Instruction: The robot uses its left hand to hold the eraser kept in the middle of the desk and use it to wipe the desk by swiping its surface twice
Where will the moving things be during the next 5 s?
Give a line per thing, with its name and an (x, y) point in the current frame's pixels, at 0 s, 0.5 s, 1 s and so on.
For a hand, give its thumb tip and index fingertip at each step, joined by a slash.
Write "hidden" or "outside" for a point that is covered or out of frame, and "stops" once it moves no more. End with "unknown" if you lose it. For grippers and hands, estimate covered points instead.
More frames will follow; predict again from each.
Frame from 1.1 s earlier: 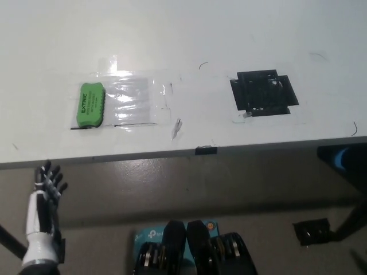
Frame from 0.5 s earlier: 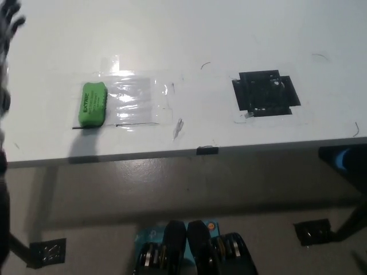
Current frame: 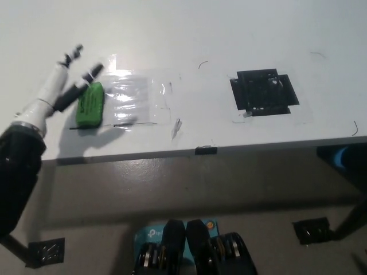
green eraser: (91, 105) (91, 105) (91, 105) (96, 106) (107, 110) (110, 108) (128, 102) (175, 101) (244, 113) (252, 115) (243, 112)
left robot hand: (102, 65)/(81, 46) (129, 121)/(108, 90) (127, 140)/(112, 97) (124, 141)/(106, 98) (143, 146)/(115, 110) (146, 148)/(122, 108) (165, 140)/(140, 102) (213, 141)/(189, 103) (282, 160)/(258, 117) (289, 165)/(269, 119) (276, 163)/(259, 118)

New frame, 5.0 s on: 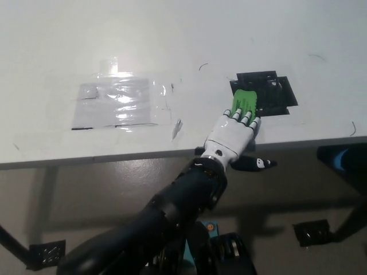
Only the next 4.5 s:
green eraser: (243, 112) (210, 105) (158, 101) (120, 104) (89, 107) (85, 110) (84, 115) (81, 117) (84, 116) (84, 116)
left robot hand: (276, 163)/(259, 118) (246, 148)/(224, 108) (197, 137)/(172, 100) (162, 137)/(134, 103) (133, 138)/(104, 105) (128, 137)/(97, 103) (117, 115)/(82, 75) (122, 86)/(79, 28) (136, 203)/(107, 153) (130, 230)/(110, 199)

